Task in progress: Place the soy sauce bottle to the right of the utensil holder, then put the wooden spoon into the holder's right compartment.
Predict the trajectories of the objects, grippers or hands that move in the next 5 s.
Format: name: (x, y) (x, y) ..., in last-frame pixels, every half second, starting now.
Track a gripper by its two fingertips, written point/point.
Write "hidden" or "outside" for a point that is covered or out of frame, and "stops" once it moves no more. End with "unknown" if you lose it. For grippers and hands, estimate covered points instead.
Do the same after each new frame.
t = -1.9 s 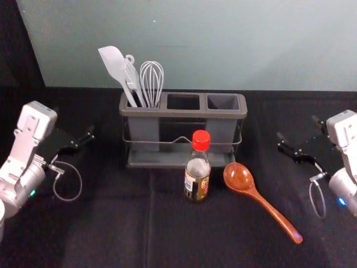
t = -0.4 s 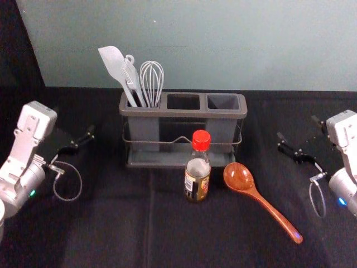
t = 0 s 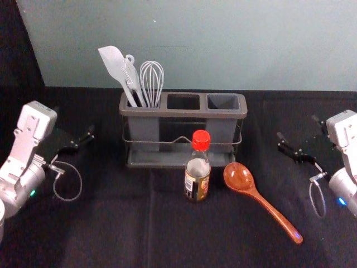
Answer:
soy sauce bottle with red cap: (198, 167) (198, 167) (198, 167) (198, 167) (198, 167) (198, 167) (198, 167) (198, 167) (201, 166) (214, 158) (226, 150)
robot's right gripper: (279, 137)/(312, 120) (282, 121)/(317, 103) (267, 111)/(303, 88) (227, 131)/(256, 105) (198, 156)/(223, 129) (189, 157)/(214, 132) (181, 148)/(205, 123) (178, 149)/(203, 124) (181, 146)/(196, 130) (186, 136)/(196, 126) (217, 121)/(227, 110)

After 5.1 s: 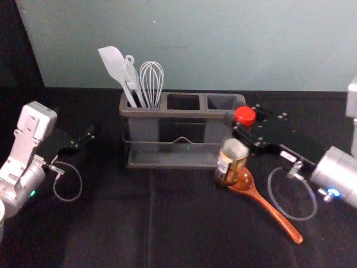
soy sauce bottle with red cap: (234, 147) (282, 135) (285, 125) (266, 125) (261, 126) (257, 128) (254, 129) stops
robot's right gripper: (226, 118)/(237, 108) (279, 104)/(290, 97) (281, 95)/(292, 90) (263, 95)/(274, 90) (257, 97)/(268, 92) (255, 98)/(266, 93) (252, 97)/(275, 87) (255, 97)/(284, 82) (248, 151)/(275, 131) (239, 168)/(266, 148) (240, 166)/(267, 146)

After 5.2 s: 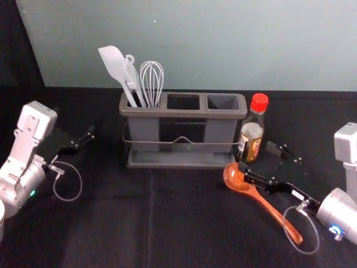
robot's right gripper: (240, 167)/(267, 147) (248, 181)/(277, 164) (242, 191)/(269, 174) (232, 196)/(258, 178) (230, 190)/(256, 173) (226, 188)/(252, 171) (225, 188)/(250, 170) (223, 187)/(248, 169) (222, 186)/(247, 168) (222, 188)/(246, 170) (223, 184)/(244, 167)

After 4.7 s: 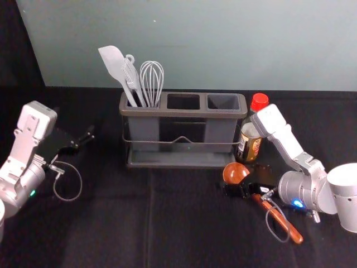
wooden spoon: (258, 198) (259, 194) (257, 161) (264, 124) (263, 122) (264, 121) (260, 111) (246, 81) (231, 51) (222, 39) (219, 55)
robot's right gripper: (223, 186)/(244, 170) (223, 182)/(243, 164) (222, 144)/(245, 121) (238, 108)/(268, 83) (236, 108)/(267, 83) (237, 107)/(267, 82) (231, 92)/(260, 68) (207, 52)/(234, 30) (199, 18)/outside (197, 15)/outside (197, 37)/(226, 21)

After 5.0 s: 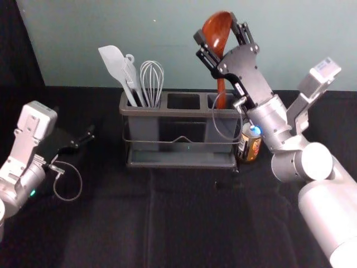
wooden spoon: (219, 55) (219, 72) (219, 88) (216, 98) stops
robot's right gripper: (197, 37)/(226, 21) (202, 56)/(229, 42) (201, 64)/(228, 50) (203, 51)/(236, 34) (256, 30)/(294, 12) (306, 30)/(351, 15) (305, 63)/(348, 48) (301, 96)/(338, 83) (300, 102)/(337, 88) (293, 111)/(329, 95) (290, 113)/(325, 97)

